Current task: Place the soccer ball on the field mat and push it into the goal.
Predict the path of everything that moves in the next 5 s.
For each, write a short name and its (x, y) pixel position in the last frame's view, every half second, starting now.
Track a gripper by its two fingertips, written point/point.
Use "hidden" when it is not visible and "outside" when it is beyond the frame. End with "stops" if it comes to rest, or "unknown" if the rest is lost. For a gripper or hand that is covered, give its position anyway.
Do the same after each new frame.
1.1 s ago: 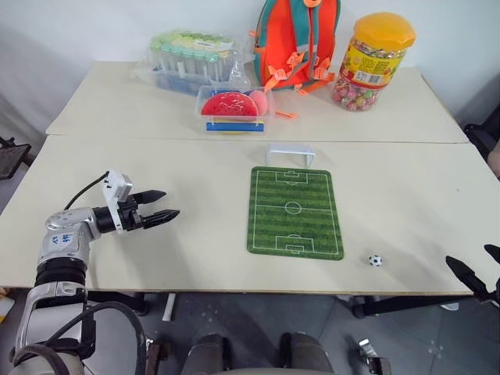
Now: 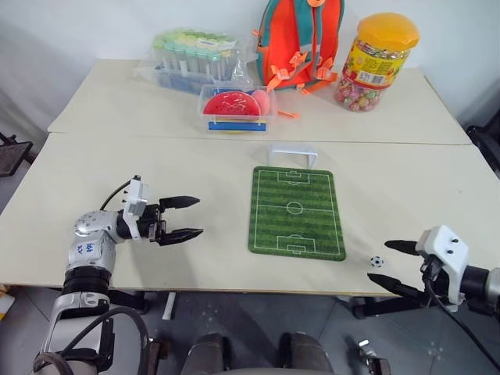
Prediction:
small soccer ball: (376, 261) (376, 260) (352, 252) (312, 244) (293, 241) (292, 240) (293, 239) (293, 239) (293, 239) (290, 196) (289, 153)
left gripper: (200, 200)/(204, 230) (201, 208)/(203, 239) (200, 211)/(203, 245) (198, 216)/(202, 251) (195, 221)/(198, 257) (194, 220)/(198, 256) (195, 217)/(199, 253) (194, 214)/(198, 250) (179, 212)/(185, 248) (179, 205)/(185, 242) (185, 192)/(194, 224)
right gripper: (384, 244)/(367, 274) (375, 249)/(367, 266) (348, 246)/(344, 257) (308, 238)/(305, 250) (289, 234)/(288, 248) (287, 233)/(286, 252) (286, 232)/(285, 256) (285, 232)/(286, 250) (281, 244)/(281, 251) (297, 195)/(297, 197) (338, 161)/(334, 172)

